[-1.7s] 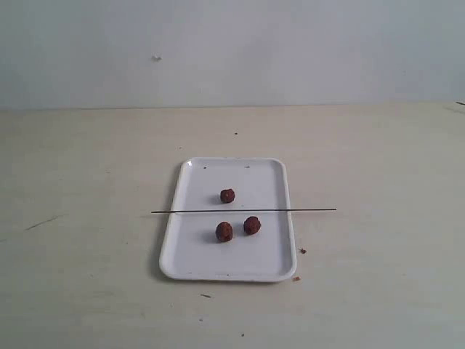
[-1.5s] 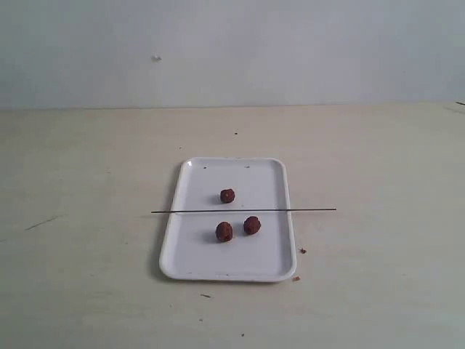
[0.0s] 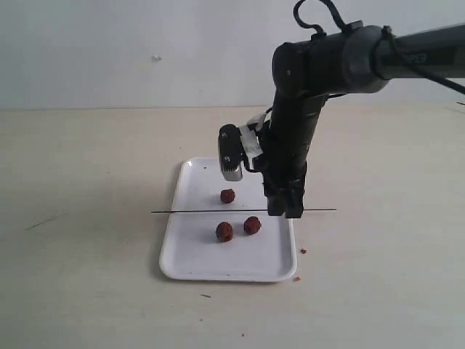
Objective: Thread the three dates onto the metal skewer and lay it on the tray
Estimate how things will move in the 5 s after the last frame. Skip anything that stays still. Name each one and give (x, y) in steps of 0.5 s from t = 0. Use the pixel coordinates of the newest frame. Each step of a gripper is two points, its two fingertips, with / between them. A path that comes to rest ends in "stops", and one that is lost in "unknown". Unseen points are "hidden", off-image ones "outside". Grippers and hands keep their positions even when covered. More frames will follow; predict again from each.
thin metal skewer: (244, 211) (244, 211) (244, 214) (264, 192) (289, 162) (314, 133) (317, 136) (332, 121) (366, 140) (375, 130) (360, 136)
robot's left gripper: outside outside outside outside outside outside outside outside outside (54, 146)/(70, 148) (196, 183)/(227, 196)
robot's right gripper: (273, 215)/(269, 195) (273, 233)/(270, 214) (271, 225)/(270, 221) (268, 208)/(268, 207) (277, 188)/(277, 187) (326, 144)/(327, 143) (327, 150)/(328, 149) (339, 137)/(340, 136) (366, 170)/(368, 169) (375, 159)/(377, 158) (364, 159)/(365, 159)

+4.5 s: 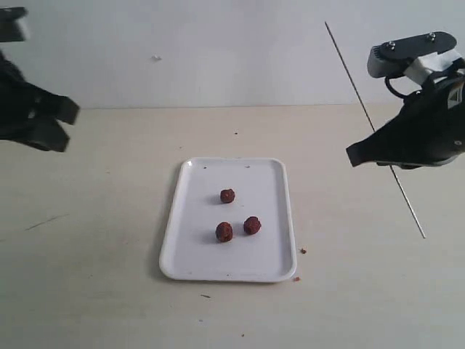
thin metal skewer: (375, 130) (360, 136) (358, 132) (356, 129) (355, 128) (355, 128) (346, 134) (323, 149) (277, 199) (266, 219) (262, 217)
dark red date: (224, 232) (224, 232) (224, 232) (224, 232) (223, 232) (221, 233) (214, 214) (198, 164) (191, 116) (191, 103) (192, 103)
robot's left gripper: (54, 146)/(70, 148) (196, 183)/(227, 196) (206, 206)/(243, 208) (208, 229)/(246, 225) (205, 242)/(242, 237) (211, 242)/(235, 239) (218, 240)/(229, 239) (202, 176)/(213, 172) (190, 114)/(198, 107) (192, 109)/(199, 101) (193, 109)/(200, 101)
robot's right gripper: (375, 159)/(377, 158) (364, 159)/(365, 159) (362, 155)/(363, 154) (361, 154)/(362, 153) (359, 154)/(361, 153) (359, 154)/(361, 153) (358, 154)/(360, 153) (331, 164)/(332, 164) (272, 231)/(273, 230) (269, 245)/(270, 244) (261, 238)/(262, 238)

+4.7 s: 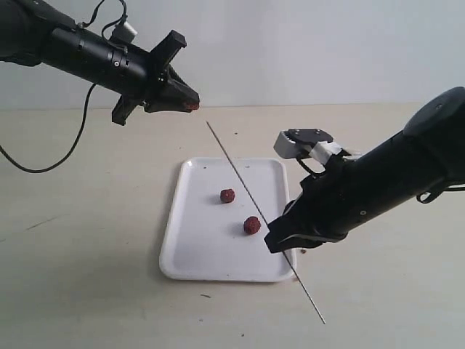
thin metal skewer: (266, 222) (260, 213) (257, 212) (252, 210) (247, 207) (232, 179) (215, 145) (210, 126) (220, 119) (248, 115) (286, 113)
dark red date: (191, 103) (193, 104) (193, 104) (193, 104) (193, 104) (194, 101) (194, 97) hidden (206, 63) (228, 61) (265, 59)
robot's left gripper: (192, 108)/(199, 100) (193, 110)/(201, 102) (191, 113)/(204, 99) (192, 113)/(204, 99) (192, 112)/(205, 99) (192, 113)/(205, 100) (196, 110)/(209, 97) (196, 109)/(213, 95) (193, 65)/(219, 38) (176, 79)/(205, 63) (215, 140)/(248, 144)
robot's right gripper: (267, 246)/(268, 246) (260, 238)/(261, 237) (258, 238)/(259, 237) (251, 240)/(252, 239) (248, 235)/(249, 234) (240, 227)/(241, 227) (215, 175)/(216, 175) (207, 152)/(208, 152) (216, 144)/(218, 144) (268, 122)/(269, 122) (333, 138)/(334, 138)

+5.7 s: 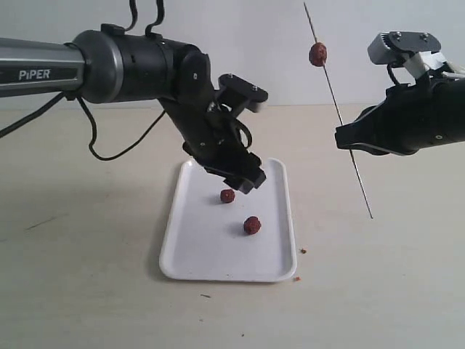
thin metal skewer: (338, 110) (338, 110) (338, 110) (338, 110) (338, 110) (338, 110) (338, 111) (314, 152) (289, 176) (276, 171) (279, 168)
dark red date: (318, 55) (318, 55) (318, 55) (318, 55) (318, 55) (318, 55) (318, 55) (287, 96) (261, 119) (251, 113) (255, 112)
dark red date: (251, 225) (251, 225) (251, 225) hidden hidden hidden hidden (223, 59) (226, 57) (231, 60) (242, 63)
robot's left gripper: (221, 167)/(253, 191) (244, 199)/(277, 228) (238, 211)/(270, 240) (244, 221)/(269, 244) (248, 224)/(265, 240) (250, 226)/(262, 237) (256, 163)/(271, 167) (230, 72)/(241, 60) (224, 62)/(234, 49) (229, 64)/(239, 52) (241, 67)/(252, 55)
robot's right gripper: (336, 140)/(337, 140) (336, 140)/(337, 140) (336, 140)/(337, 140) (336, 140)/(337, 140) (336, 140)/(337, 140) (336, 140)/(337, 140) (336, 140)/(337, 140) (313, 176)/(314, 176) (279, 207)/(280, 207) (275, 196)/(275, 196) (276, 195)/(277, 195)

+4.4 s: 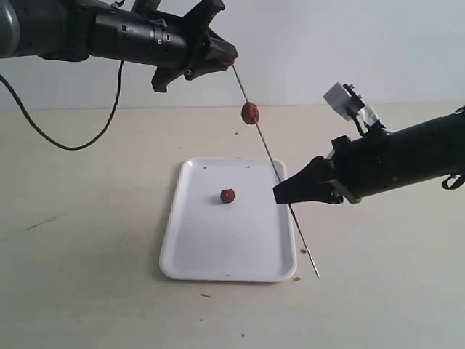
thin metal skewer: (275, 172) (279, 169) (280, 164) (278, 139) (280, 125) (283, 126) (297, 133) (311, 141) (317, 144) stops
dark red date: (250, 113) (254, 112) (259, 111) (266, 92) (275, 103) (279, 111) (292, 120) (304, 128) (310, 131) (309, 131) (306, 133)
dark red date: (228, 59) (241, 63) (245, 66) (264, 76) (275, 85) (278, 90) (289, 100) (300, 110) (304, 114) (304, 115) (301, 116)
robot's left gripper: (227, 64)/(237, 51) (240, 67)/(251, 55) (245, 71)/(256, 60) (270, 80)/(283, 70) (274, 90)/(287, 82) (257, 98)/(292, 80) (220, 147)/(254, 164) (218, 175)/(242, 206) (226, 188)/(246, 213) (226, 190)/(243, 213) (224, 193)/(241, 214)
robot's right gripper: (273, 197)/(274, 197) (275, 194)/(276, 194) (278, 191)/(278, 191) (273, 163)/(273, 163) (272, 150)/(273, 151) (277, 155)/(278, 155) (311, 170)/(312, 170) (315, 170)/(316, 170) stops

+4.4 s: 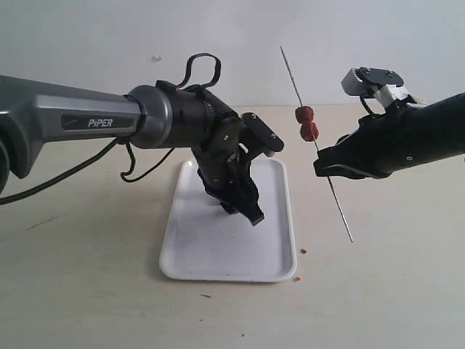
thin metal skewer: (317, 144) (315, 146) (312, 148) (310, 150) (295, 170) (279, 190) (263, 184) (246, 172) (247, 177) (248, 170) (249, 166)
dark red date: (310, 131) (307, 133) (304, 135) (302, 137) (286, 155) (270, 173) (256, 166) (243, 153) (244, 161) (245, 156) (246, 154)
dark red date: (304, 114) (302, 116) (299, 118) (296, 120) (280, 138) (264, 156) (252, 149) (240, 135) (242, 143) (244, 139) (245, 137)
small dark red date: hidden hidden hidden hidden hidden (222, 84) (228, 74) (235, 62) (238, 65) stops
robot's left gripper: (226, 190)/(243, 212) (224, 192)/(241, 214) (224, 198)/(236, 211) (218, 133)/(236, 137) (213, 96)/(228, 86) (219, 90)/(233, 79) (220, 76)/(232, 62) (233, 66)/(245, 52) (235, 69)/(247, 55) stops
robot's right gripper: (315, 170)/(316, 170) (315, 170)/(316, 170) (315, 170)/(316, 170) (308, 176)/(309, 175) (299, 213)/(300, 213) (276, 220)/(277, 220) (249, 202)/(250, 202) (238, 191)/(239, 191) (239, 196)/(240, 197) (239, 189)/(240, 190) (241, 190)/(241, 191)

